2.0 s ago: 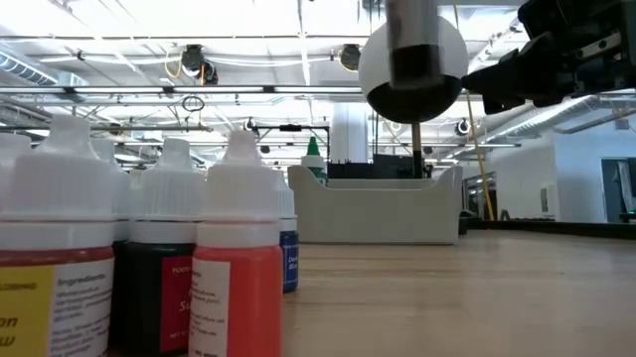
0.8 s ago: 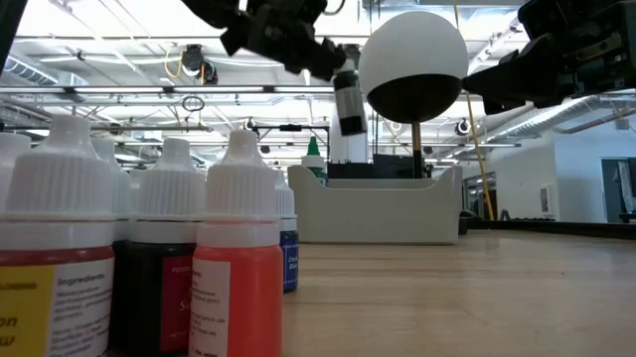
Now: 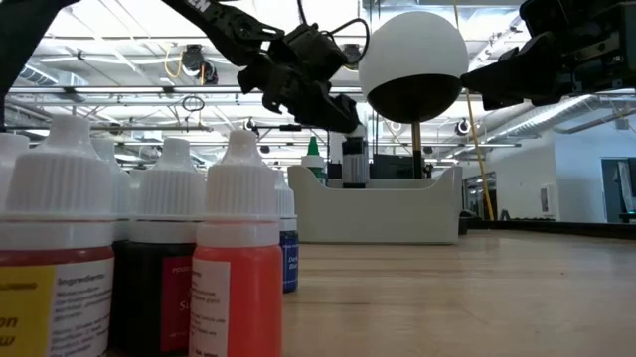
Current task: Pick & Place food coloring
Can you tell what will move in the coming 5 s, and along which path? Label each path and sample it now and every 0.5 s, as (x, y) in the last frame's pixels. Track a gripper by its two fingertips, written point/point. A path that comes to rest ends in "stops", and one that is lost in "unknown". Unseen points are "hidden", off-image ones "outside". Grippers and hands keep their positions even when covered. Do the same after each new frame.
black-capped food coloring bottle: (354, 158) (355, 162) (355, 166) (355, 173) (353, 182) (350, 191) (345, 191) stops
robot's left gripper: (366, 136)/(357, 134) (366, 140)/(357, 138) (370, 143)/(361, 141) (369, 149)/(360, 147) (369, 166)/(361, 166) (363, 174)/(357, 175) (365, 168)/(357, 169) (306, 47)/(287, 36) (226, 64)/(226, 64) (176, 64)/(175, 63) (149, 48)/(145, 44)
robot's right gripper: (462, 79)/(462, 79) (462, 79)/(462, 79) (462, 79)/(462, 79) (462, 79)/(462, 79) (462, 78)/(462, 78) (462, 75)/(462, 75) (462, 75)/(462, 75) (463, 74)/(463, 74) (483, 44)/(483, 44) outside outside

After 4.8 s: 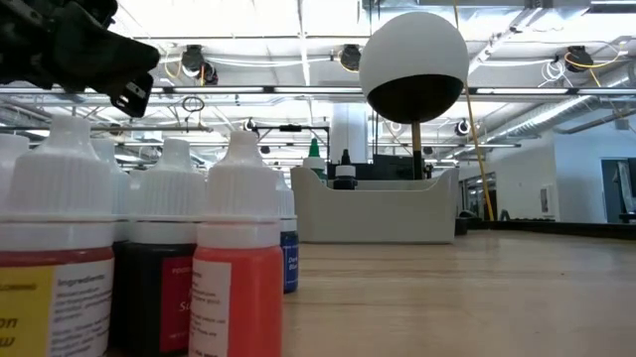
purple-capped food coloring bottle: hidden hidden hidden hidden hidden hidden (634, 114) (574, 118) (475, 125) (376, 132) (359, 145)
robot's left gripper: (159, 54)/(156, 51) (143, 44)/(138, 40) (144, 34)/(140, 30) (144, 35)/(140, 32) (144, 36)/(140, 32) (144, 36)/(140, 32) (144, 35)/(140, 32) (144, 36)/(140, 32) (156, 44)/(152, 41) stops
robot's right gripper: outside outside outside outside outside outside outside outside (339, 58)/(343, 62) (347, 108)/(351, 111) (353, 122)/(357, 125)

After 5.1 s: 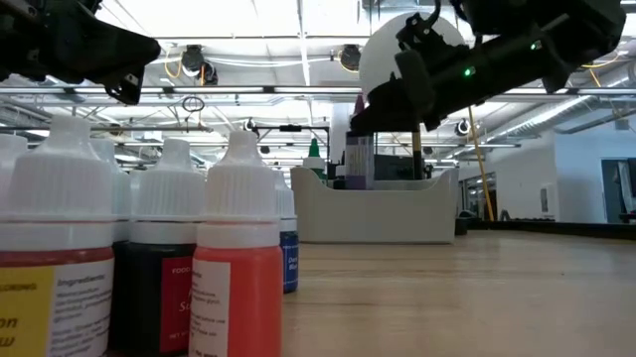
purple-capped food coloring bottle: (360, 147) (351, 176) (347, 186) (345, 189) (346, 189) (346, 189) (346, 189) (346, 189) hidden hidden hidden
robot's right gripper: (352, 125)/(356, 128) (343, 162)/(349, 163) (337, 171)/(343, 172) (335, 173)/(344, 176) (329, 142)/(340, 145) outside (310, 2)/(286, 49) (240, 120)/(232, 141) (296, 171)/(272, 178) (270, 168)/(250, 175) (267, 183)/(254, 185)

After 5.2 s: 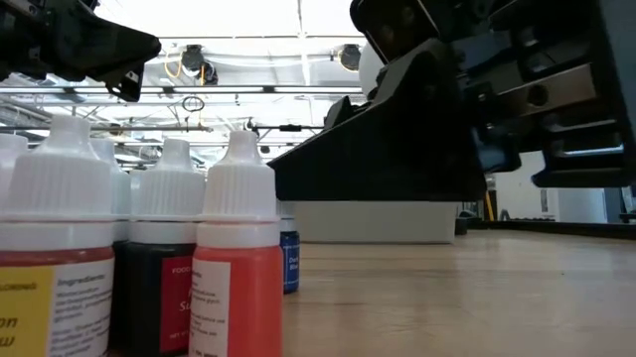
blue-labeled food coloring bottle: (278, 233) (278, 233) (279, 219) (355, 48) (371, 90) (372, 183) hidden hidden hidden hidden hidden
white plastic bin: (375, 205) (375, 205) (375, 205) (375, 205) (375, 205) (375, 205) (383, 205) (392, 205) (396, 205) stops
green-capped food coloring bottle: hidden (314, 188) (314, 188) (314, 188) (314, 188) (314, 188) (322, 188) (329, 187) (333, 186) stops
robot's left gripper: (162, 43)/(158, 41) (162, 43)/(158, 40) (162, 43)/(158, 40) (162, 43)/(158, 40) (162, 42)/(159, 40) (162, 42)/(159, 40) (162, 42)/(159, 39) (162, 44)/(159, 41) (162, 44)/(159, 41) (162, 43)/(159, 41) (158, 61)/(155, 58)
robot's right gripper: (260, 184)/(251, 187) (249, 223)/(243, 219) (252, 202)/(249, 202) (345, 13)/(342, 16) (376, 116)/(377, 117) (359, 176)/(361, 177) (355, 200)/(356, 200) (362, 204)/(364, 203) (360, 199)/(365, 198) (381, 76)/(380, 84) outside

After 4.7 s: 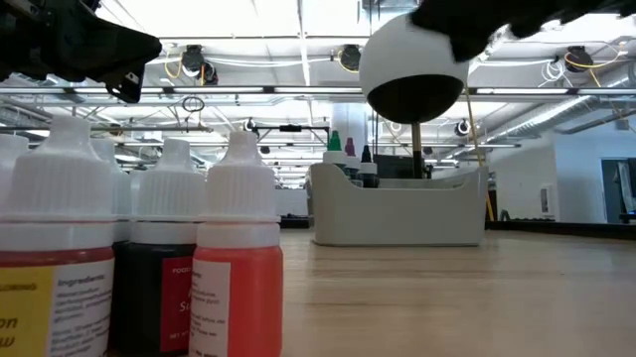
robot's left gripper: (162, 44)/(159, 41) (162, 62)/(160, 59) (160, 62)/(157, 59) (159, 62)/(156, 60) (157, 76)/(154, 74) (135, 116)/(131, 113) (139, 130)/(130, 128) (163, 139)/(71, 126) (193, 163)/(112, 162) (200, 194)/(113, 200) (169, 182)/(63, 188)
robot's right gripper: (422, 11)/(415, 20) (426, 68)/(419, 74) (306, 60)/(283, 119) (342, 47)/(297, 144) (451, 4)/(424, 26) outside outside outside outside outside outside

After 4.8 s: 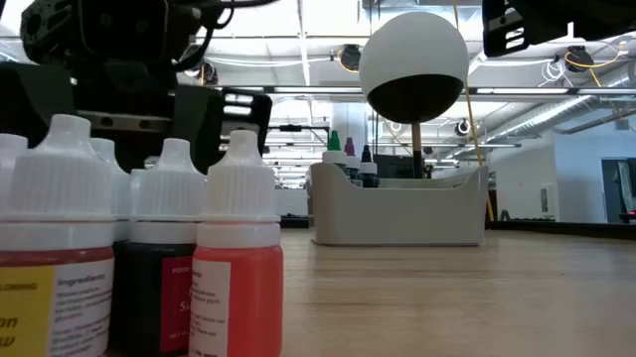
robot's left gripper: (172, 187)/(69, 192) (180, 183)/(78, 190) (194, 190)/(98, 200) (195, 219)/(98, 231) (200, 208)/(103, 219) (211, 179)/(114, 187) (220, 190)/(128, 200) (226, 220)/(140, 230) (247, 224)/(172, 233) (231, 222)/(203, 224) (369, 124)/(357, 119)

